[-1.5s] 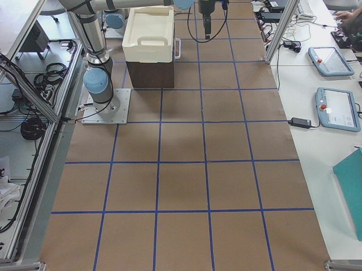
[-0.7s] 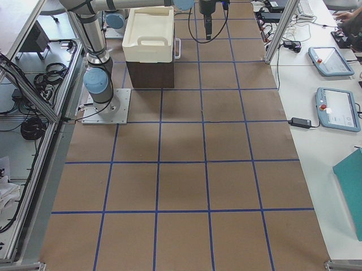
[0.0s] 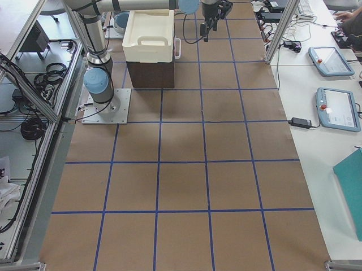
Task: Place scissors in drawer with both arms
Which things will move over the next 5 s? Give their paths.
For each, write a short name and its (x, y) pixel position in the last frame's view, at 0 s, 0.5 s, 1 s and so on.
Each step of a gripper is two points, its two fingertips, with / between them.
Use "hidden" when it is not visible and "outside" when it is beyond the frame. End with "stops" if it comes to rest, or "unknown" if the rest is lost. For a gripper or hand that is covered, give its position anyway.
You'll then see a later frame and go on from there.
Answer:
robot's left gripper: outside/(187, 3) (183, 2)/(184, 8) (183, 7)/(183, 12) (182, 10)/(182, 14) (180, 10)/(180, 14) (180, 10)/(180, 14) (180, 11)/(180, 15) (180, 12)/(180, 14) (181, 12)/(181, 13) (185, 3)/(184, 5) outside
robot's right gripper: (214, 32)/(206, 41) (213, 36)/(199, 41) (205, 40)/(191, 42) (199, 46)/(186, 45) (196, 48)/(182, 46) (193, 50)/(180, 47) (193, 51)/(180, 48) (192, 51)/(179, 48) (190, 51)/(177, 47) stops

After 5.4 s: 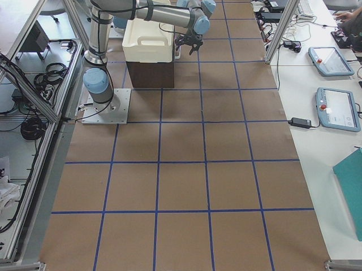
wooden drawer with white handle: (161, 51) (163, 51) (166, 51) (170, 51) (174, 51) (177, 51) (180, 51) (182, 51) (184, 52) (187, 52) (188, 52)
robot's right gripper: (189, 55)/(177, 51) (191, 54)/(179, 51) (196, 52)/(183, 51) (200, 50)/(187, 50) (204, 50)/(192, 50) (207, 50)/(195, 50) (211, 50)/(199, 51) (213, 50)/(201, 51) (215, 50)/(203, 51) (217, 50)/(205, 52) (219, 50)/(207, 52)

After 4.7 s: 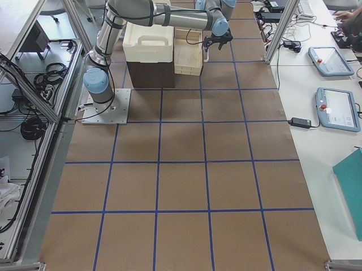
orange-handled scissors: hidden hidden hidden hidden hidden hidden hidden (186, 37) (186, 41) (185, 45) (185, 49)
robot's left gripper: outside outside outside outside outside (194, 20)/(190, 19) (191, 32)/(187, 31) (188, 39)/(183, 39) (187, 44)/(183, 43) (188, 45)/(181, 44) (193, 40)/(179, 38)
robot's right gripper: (219, 50)/(206, 52) (220, 50)/(208, 52) (219, 44)/(207, 46) (218, 34)/(208, 41) (222, 35)/(217, 45) (223, 33)/(223, 43) (221, 36)/(223, 47) (219, 40)/(221, 50) stops

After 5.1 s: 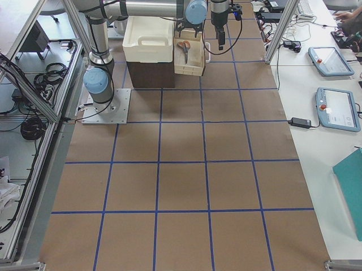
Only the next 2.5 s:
robot's left gripper: (195, 36)/(181, 36) (204, 12)/(191, 18) outside/(195, 4) outside outside outside
robot's right gripper: (219, 39)/(221, 50) (212, 36)/(212, 46) (206, 33)/(206, 44) stops

